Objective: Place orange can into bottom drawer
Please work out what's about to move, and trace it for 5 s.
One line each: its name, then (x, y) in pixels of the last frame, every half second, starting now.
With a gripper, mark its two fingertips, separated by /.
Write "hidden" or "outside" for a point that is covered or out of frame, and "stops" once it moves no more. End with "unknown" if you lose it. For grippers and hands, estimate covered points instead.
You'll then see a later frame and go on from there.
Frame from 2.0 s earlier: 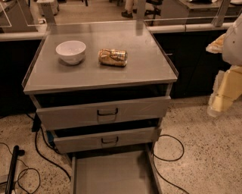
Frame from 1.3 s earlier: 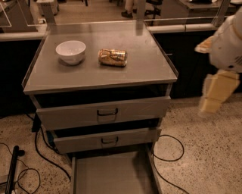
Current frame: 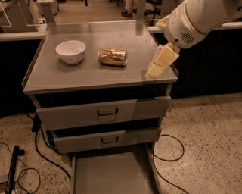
robot gripper with yellow fingers: (149, 77)/(156, 25) (146, 76)/(153, 25) (137, 71)/(147, 25) (125, 65)/(138, 24) (118, 63)/(132, 27) (114, 64)/(128, 31) (111, 67)/(124, 37) (109, 70)/(121, 40) (109, 68)/(118, 46) (110, 65)/(115, 50) (111, 64)/(116, 50)

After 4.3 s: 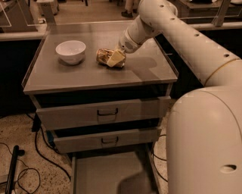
orange can: (111, 58) (111, 58) (112, 58) (115, 58) (123, 60) (131, 62) (136, 73) (139, 89) (138, 99) (134, 115) (130, 132)
robot gripper with yellow fingers: (109, 65)/(115, 50) (110, 65)/(116, 50) (111, 64)/(117, 50) (115, 65)/(120, 50) (123, 67)/(128, 51) (131, 69)/(135, 52) (135, 80)/(139, 64) (138, 97)/(141, 80) (136, 106)/(140, 90) (133, 122)/(137, 107) (129, 139)/(133, 125)

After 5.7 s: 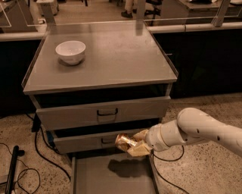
orange can: (129, 144) (127, 151) (126, 159) (125, 163) (124, 166) (124, 168) (124, 172) (124, 170) (123, 170) (124, 172) (124, 174)
robot gripper with yellow fingers: (129, 152)/(133, 137) (127, 158)/(131, 144) (126, 165)/(130, 152) (124, 170)/(127, 156) (123, 173)/(126, 159) (123, 176)/(126, 162) (124, 178)/(128, 166) (123, 176)/(127, 165) (122, 176)/(127, 165) (122, 178)/(127, 166) (123, 180)/(127, 168)

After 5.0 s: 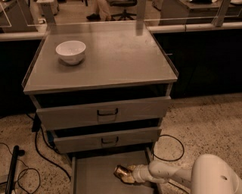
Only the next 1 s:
orange can: (124, 174) (124, 176) (125, 178)
robot gripper with yellow fingers: (123, 180)/(127, 168) (122, 183)/(129, 166) (121, 186)/(130, 164)

